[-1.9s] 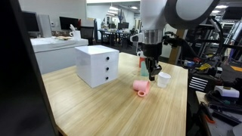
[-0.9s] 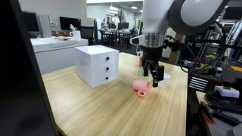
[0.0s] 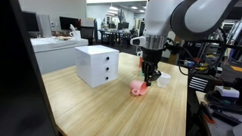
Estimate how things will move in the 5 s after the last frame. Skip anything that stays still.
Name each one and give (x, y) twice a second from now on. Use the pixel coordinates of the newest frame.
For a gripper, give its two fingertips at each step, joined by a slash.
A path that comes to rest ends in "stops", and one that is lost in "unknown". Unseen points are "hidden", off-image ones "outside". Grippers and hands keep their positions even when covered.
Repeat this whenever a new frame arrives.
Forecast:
pink mug: (138, 88) (138, 88) (140, 87) (143, 85) (143, 85) (143, 85) (143, 85) (143, 85) (144, 85) (151, 83) (157, 82)
gripper: (146, 83)/(148, 86) (147, 84)/(148, 84) (147, 77)/(148, 78) (148, 70)/(149, 71) (146, 68)/(147, 72) (150, 65)/(145, 72) (152, 71)/(140, 76) (153, 79)/(140, 82) (149, 82)/(142, 85) (150, 82)/(150, 83) (157, 82)/(157, 83)

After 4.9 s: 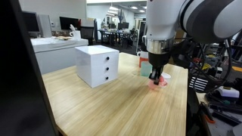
pink mug: (157, 82) (161, 78) (165, 79) (165, 81) stops
white plastic cup: (164, 80) (166, 79) (169, 78) stops
gripper: (157, 83)/(156, 83) (161, 78)/(161, 78) (166, 78)/(166, 79) (166, 80)/(166, 81) (162, 70)/(162, 76) (150, 30)/(145, 34) (145, 26)/(138, 28) (141, 37)/(134, 38) (142, 38)/(135, 38) (146, 45)/(139, 46) (145, 47)/(141, 48)

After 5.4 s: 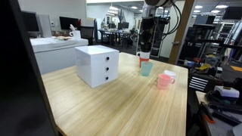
tall black cup: (145, 51) (146, 45) (145, 39) (141, 38) (145, 56) (148, 69) (147, 71) stops
gripper: (144, 48)/(143, 48) (146, 43)/(146, 43) (145, 31)/(144, 31) (141, 31)/(140, 31) (146, 51)/(146, 51) (149, 65)/(149, 66) (149, 65)/(148, 67) (144, 29)/(141, 31) (151, 28)/(144, 29) (145, 45)/(139, 46) (144, 51)/(138, 53)

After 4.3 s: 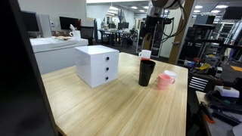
white mug: (145, 55) (145, 55) (146, 55) (146, 55) (146, 55) (146, 55) (146, 55) (146, 54) (147, 51) (150, 54) (154, 56)
red cup: (144, 62) (144, 62) (144, 62) (145, 62) (145, 62) (145, 62) (145, 62) (145, 61) (144, 59) (148, 62) (153, 64)
gripper: (147, 41)/(141, 43) (144, 50)/(138, 52) (144, 51)/(138, 53) (142, 50)/(136, 53) (145, 49)/(139, 53) (149, 51)/(143, 55) (148, 54)/(144, 56) (147, 55)/(145, 56) (145, 51)/(143, 51) (148, 53)/(145, 53) (153, 57)/(150, 57)

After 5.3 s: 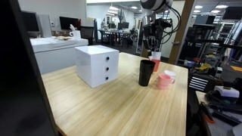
white mug: (155, 57) (151, 50) (146, 55) (149, 56) (150, 56) (150, 56) (150, 56) (151, 55) stops
red cup: (155, 65) (149, 58) (146, 63) (147, 64) (148, 64) (149, 64) (150, 64) (150, 64) stops
gripper: (153, 56)/(151, 56) (149, 49)/(146, 50) (149, 50)/(145, 51) (151, 51)/(144, 54) (154, 52)/(146, 55) (153, 54)/(149, 55) (151, 55)/(151, 55) (151, 54)/(150, 55) (152, 52)/(150, 53) (155, 49)/(152, 50) (155, 50)/(154, 50)

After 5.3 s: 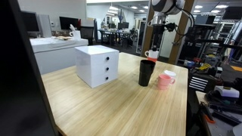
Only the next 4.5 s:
white mug: (152, 55) (153, 55) (154, 56) (155, 57) (152, 55) (150, 53) (150, 47) (151, 42) (153, 47) (151, 56)
red cup: (152, 63) (152, 64) (153, 65) (154, 65) (153, 63) (152, 61) (150, 54) (150, 49) (152, 55) (151, 64)
gripper: (155, 51)/(154, 51) (155, 55)/(154, 55) (156, 56)/(156, 56) (157, 56)/(157, 55) (152, 56)/(152, 56) (149, 55)/(149, 55) (147, 48)/(147, 48) (147, 44)/(147, 44) (151, 51)/(151, 52) (149, 59)/(149, 59)

